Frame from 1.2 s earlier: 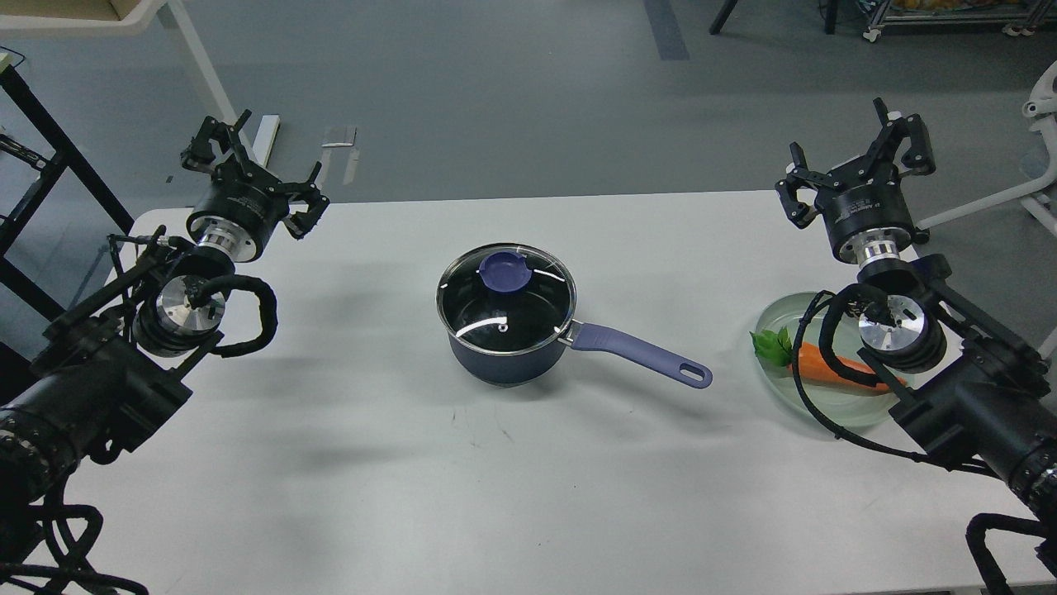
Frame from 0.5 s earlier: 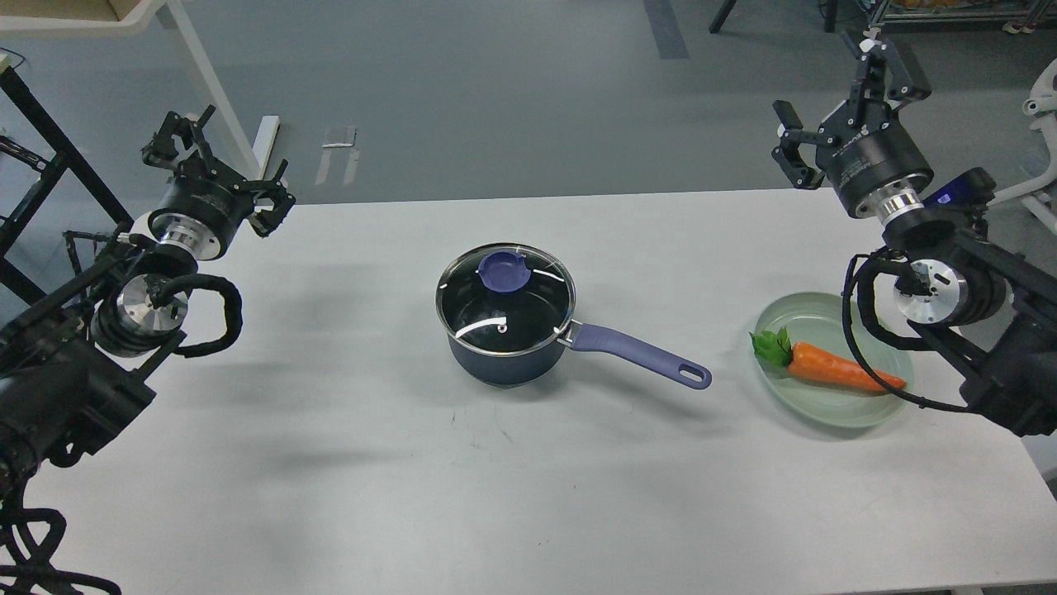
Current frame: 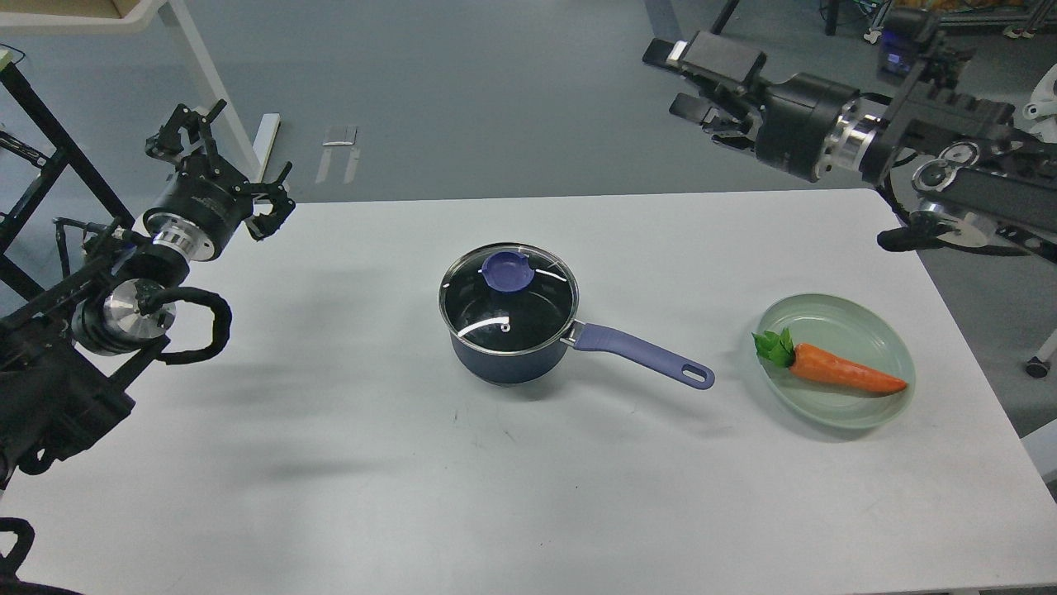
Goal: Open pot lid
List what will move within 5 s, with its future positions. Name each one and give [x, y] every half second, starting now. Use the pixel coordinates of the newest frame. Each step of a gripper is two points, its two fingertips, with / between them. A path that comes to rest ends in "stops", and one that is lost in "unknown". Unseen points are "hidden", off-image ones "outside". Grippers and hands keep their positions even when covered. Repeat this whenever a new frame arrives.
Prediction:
robot's left gripper: [221, 103]/[283, 159] [197, 90]/[262, 148] [192, 74]/[258, 134] [205, 76]/[268, 137] [265, 65]/[310, 135] [497, 141]/[455, 155] [535, 260]/[487, 226] [545, 270]/[498, 234] [550, 278]/[503, 242] [547, 275]/[501, 240] [542, 270]/[515, 250]
robot's right gripper: [662, 44]/[682, 97] [581, 307]/[611, 264] [631, 366]/[651, 329] [642, 374]/[652, 355] [637, 364]/[645, 351] [636, 363]/[643, 351] [638, 360]/[644, 348] [647, 356]/[654, 345] [636, 363]/[644, 352] [640, 370]/[647, 360] [640, 370]/[647, 360]

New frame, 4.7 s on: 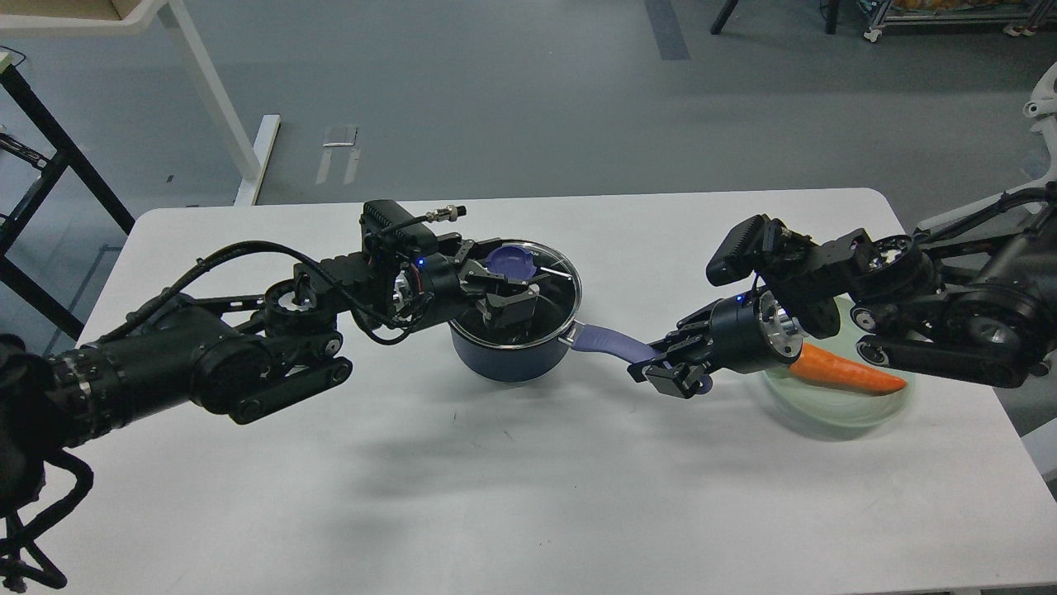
glass pot lid with blue knob: [514, 294] [484, 289] [323, 263] [243, 326] [244, 353] stops
robot's left gripper: [546, 275]/[507, 246] [543, 267]/[518, 248] [372, 197]/[344, 184] [253, 292]/[221, 284] [265, 322]/[224, 312] [273, 327]/[217, 313] [227, 208]/[181, 233] [239, 130]/[238, 187] [181, 76]/[232, 140] [198, 95]/[257, 152] [188, 135]/[253, 184]
robot's right gripper: [640, 370]/[647, 360] [640, 370]/[647, 360] [639, 371]/[646, 360] [643, 372]/[650, 362] [643, 375]/[651, 364] [637, 381]/[655, 356] [635, 324]/[673, 285] [706, 47]/[720, 91] outside/[797, 32] [906, 9]/[827, 72] [889, 98]/[809, 137]

